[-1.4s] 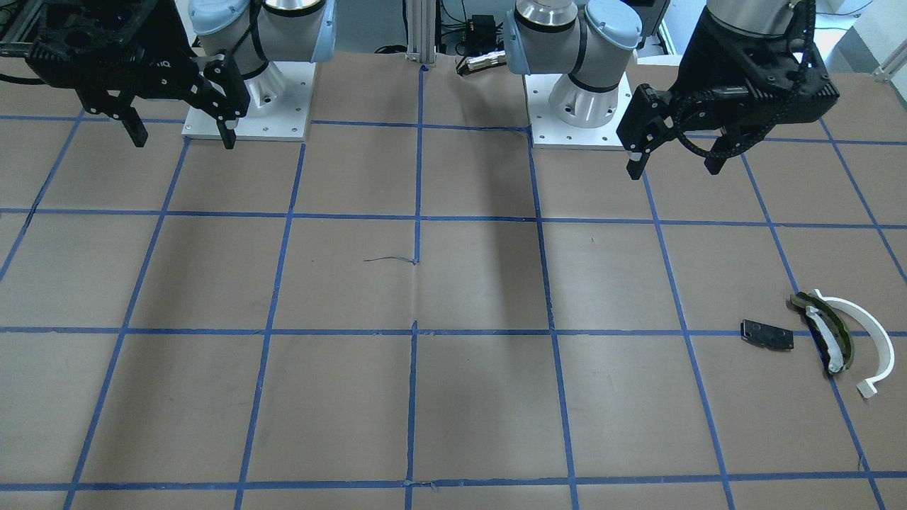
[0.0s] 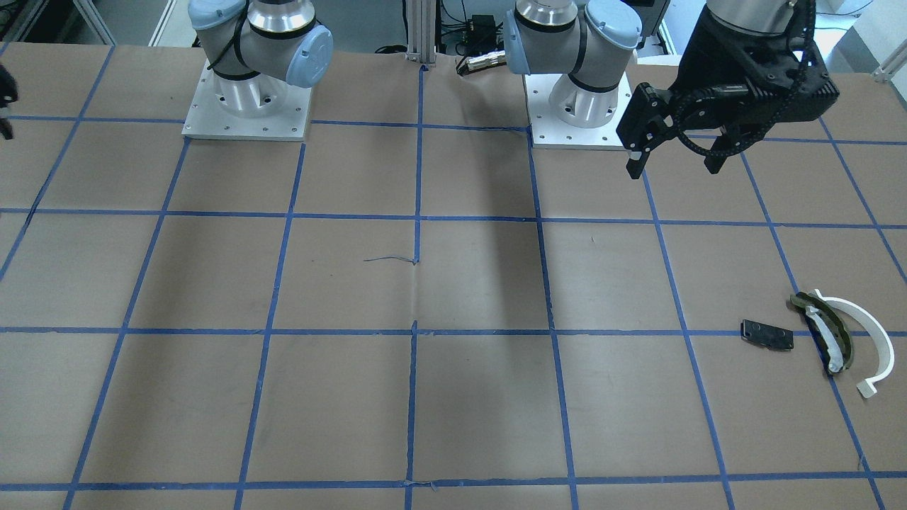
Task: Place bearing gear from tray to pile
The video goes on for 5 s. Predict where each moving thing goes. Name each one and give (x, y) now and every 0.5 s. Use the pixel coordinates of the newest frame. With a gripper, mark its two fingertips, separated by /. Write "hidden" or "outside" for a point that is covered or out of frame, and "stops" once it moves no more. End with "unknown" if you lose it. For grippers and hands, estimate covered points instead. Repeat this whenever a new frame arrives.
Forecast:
robot's right gripper: (12, 138)/outside outside outside outside outside outside outside outside outside outside (28, 255)/(9, 256)

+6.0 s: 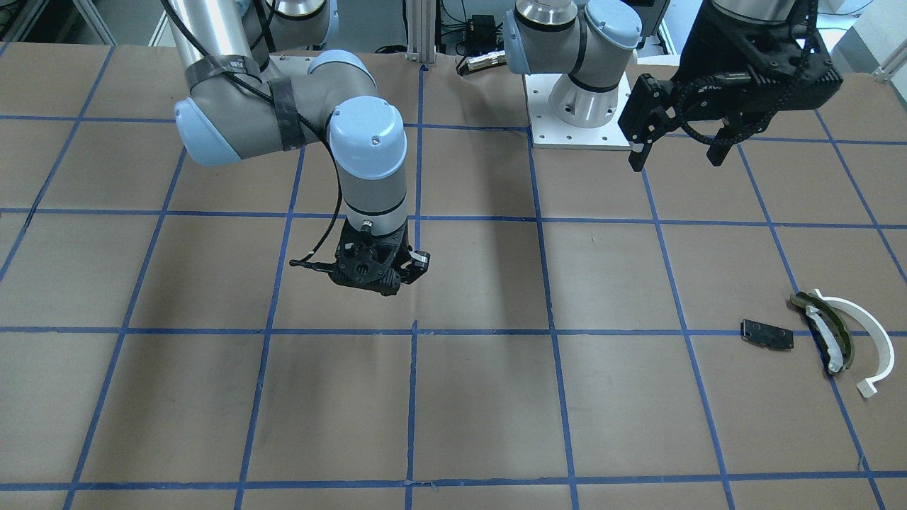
robot's left gripper: (709, 164)/(637, 168) (709, 163)/(637, 168) (709, 163)/(638, 167) (709, 162)/(638, 167) (708, 163)/(637, 167) (707, 157)/(635, 161) (693, 156)/(624, 159) (556, 224)/(493, 223) (464, 295)/(409, 300) (435, 324)/(384, 331) (430, 328)/(381, 334)
robot's right gripper: (390, 288)/(377, 286) (390, 300)/(362, 298) (226, 280)/(155, 282) (12, 229)/outside outside outside outside outside outside outside outside

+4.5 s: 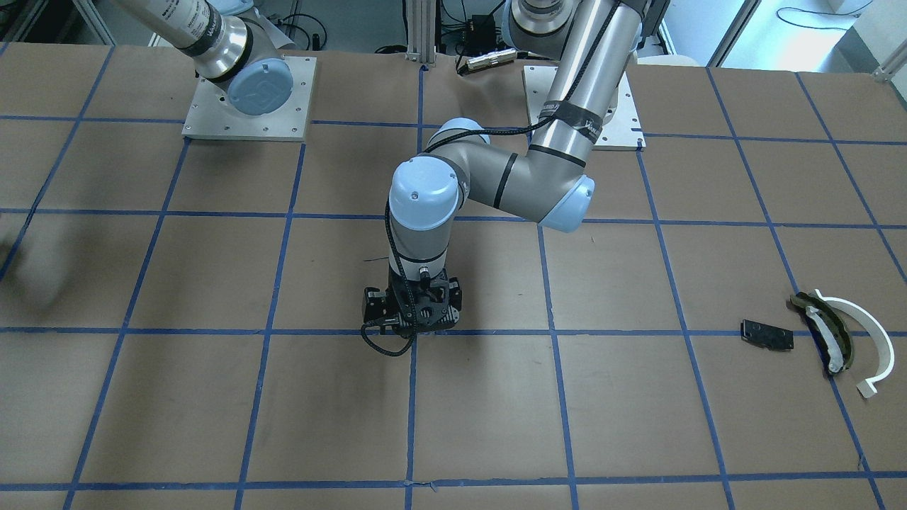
robot's left gripper: (435, 324)/(384, 331) (430, 328)/(381, 334) (416, 333)/(390, 336) (413, 334)/(397, 335) (433, 334)/(419, 334) (535, 345)/(521, 345) (650, 332)/(636, 332) (719, 313)/(707, 313) (761, 295)/(749, 295) (776, 286)/(750, 287) (790, 293)/(752, 294)
robot's right gripper: outside outside outside outside outside outside (5, 160)/outside (162, 167)/(149, 180) (366, 232)/(353, 242) (426, 257)/(413, 265) (436, 249)/(398, 273)

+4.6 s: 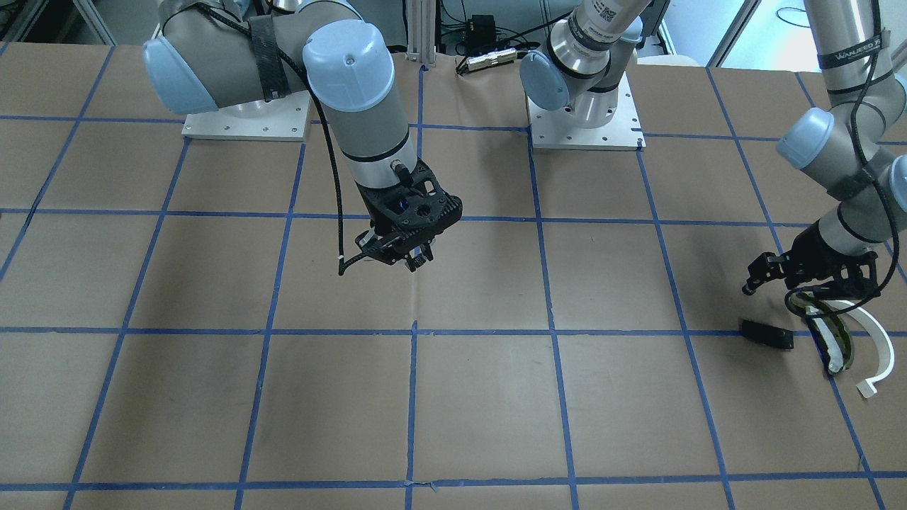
robot's left gripper: (783, 287)/(749, 287) (786, 300)/(747, 300) (721, 316)/(675, 321) (600, 327)/(550, 334) (484, 319)/(436, 328) (460, 325)/(419, 334) (456, 331)/(421, 338) (449, 333)/(423, 339) (446, 337)/(429, 339) (534, 338)/(516, 338) (678, 313)/(661, 311)
robot's right gripper: (426, 258)/(413, 266) (437, 246)/(392, 274) (374, 203)/(313, 228) (266, 145)/(185, 156) (241, 134)/(156, 136) (241, 172)/(157, 175) (229, 215)/(140, 215) (230, 217)/(144, 215) stops

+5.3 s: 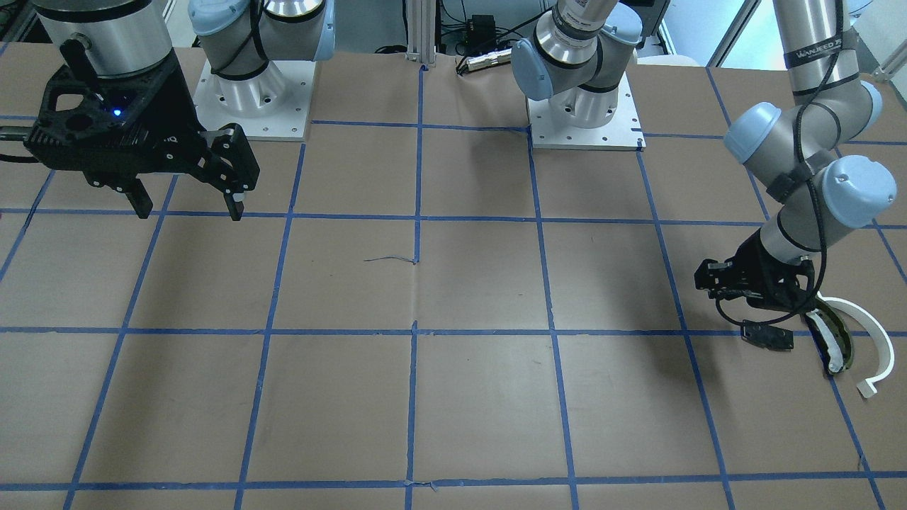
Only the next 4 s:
robot's left gripper: (721, 298)/(705, 296) (739, 294)/(723, 292) (747, 291)/(732, 290) (745, 293)/(730, 292) (762, 290)/(729, 290) (768, 263)/(715, 263) (727, 202)/(662, 203) (651, 164)/(582, 162) (674, 186)/(603, 186)

